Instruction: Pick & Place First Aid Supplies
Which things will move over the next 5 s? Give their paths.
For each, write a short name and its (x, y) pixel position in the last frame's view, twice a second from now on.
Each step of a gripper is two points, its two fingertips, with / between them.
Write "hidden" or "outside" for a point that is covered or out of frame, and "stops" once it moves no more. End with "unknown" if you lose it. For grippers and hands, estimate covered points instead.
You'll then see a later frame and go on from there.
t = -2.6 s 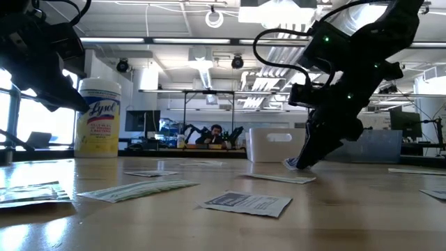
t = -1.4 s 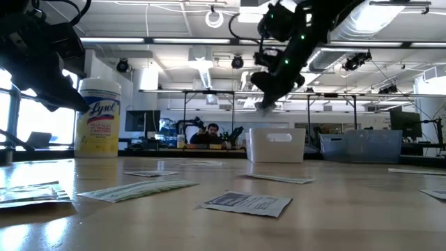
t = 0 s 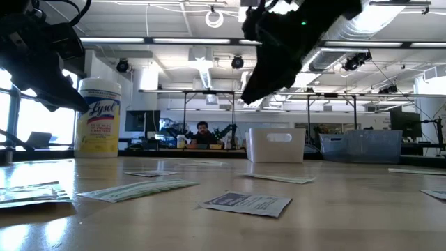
white and purple wipe packet: (440, 195) (440, 195) (440, 195) (440, 193) (442, 177) (392, 145) (330, 109) (273, 81) hidden hidden hidden
robot's right gripper: (245, 100)/(248, 103) (331, 126)/(319, 133) outside outside outside (434, 196)/(432, 195) (340, 129)/(340, 129) (264, 78)/(265, 78) (269, 121)/(271, 121) (264, 116)/(270, 118) (286, 83)/(290, 89)

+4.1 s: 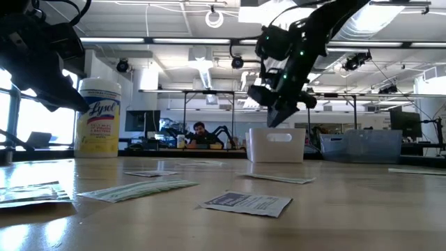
robot's right gripper: (269, 127)/(273, 127) (261, 106)/(267, 108) (318, 85)/(322, 92) outside outside outside outside outside outside outside (435, 93)/(435, 93)

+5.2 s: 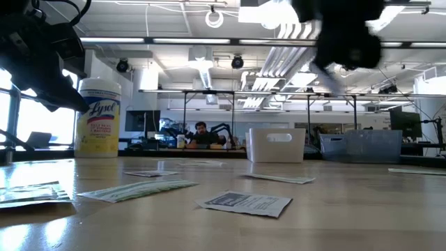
white and purple wipe packet: (247, 204) (247, 204) (247, 204) (247, 204) (247, 204) (247, 204) (247, 204) (247, 204) (242, 199) (235, 192) (224, 175)
robot's right gripper: (307, 70)/(307, 70) (263, 78)/(263, 78) (273, 119)/(275, 119) (259, 107)/(265, 109) (223, 66)/(225, 73) (229, 97)/(228, 113) (249, 134)/(246, 141) (275, 171)/(261, 172) (264, 215)/(250, 200) (264, 216)/(256, 205) (241, 182)/(240, 180)

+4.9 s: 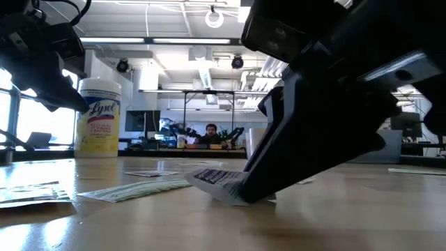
white and purple wipe packet: (229, 187) (201, 129) (233, 63) (256, 106) hidden hidden hidden hidden hidden hidden hidden
robot's right gripper: (245, 197)/(243, 193) (211, 127)/(211, 128) (236, 66)/(237, 66) (259, 111)/(260, 111) (268, 126)/(273, 126) (246, 91)/(249, 92) (234, 60)/(236, 65) (233, 122)/(235, 123) (266, 155)/(268, 153) (289, 169)/(290, 163) (296, 186)/(297, 178)

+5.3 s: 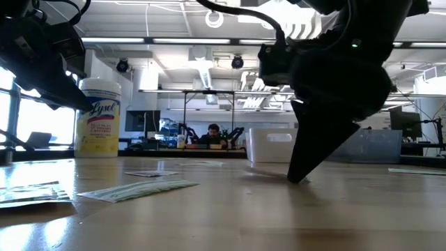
long wrapped bandage: (277, 175) (267, 167) (278, 120) (335, 82) (349, 98) (359, 136) hidden hidden hidden hidden hidden
robot's left gripper: (93, 107)/(91, 103) (93, 107)/(91, 103) (81, 109)/(77, 104) stops
robot's right gripper: (297, 189)/(299, 185) (288, 174)/(289, 173) (300, 119)/(300, 119) (351, 79)/(351, 79) (363, 95)/(363, 95) (368, 133)/(369, 133) (355, 125)/(362, 122) (330, 110)/(336, 111) (422, 151)/(425, 149) outside outside

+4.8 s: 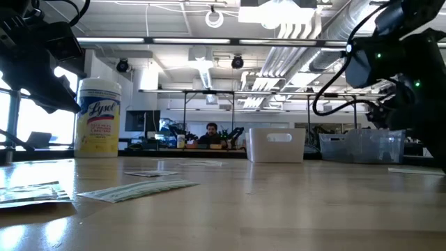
long wrapped bandage: (420, 172) (410, 167) (399, 163) (384, 151) (367, 137) (354, 126) hidden hidden hidden hidden hidden
robot's right gripper: outside outside (433, 169)/(434, 169) (364, 129)/(364, 129) (351, 102)/(351, 102) (369, 128)/(369, 127) (370, 126)/(376, 123) (330, 101)/(334, 100) (286, 89)/(289, 90) (214, 107)/(218, 108) (204, 149)/(211, 148)

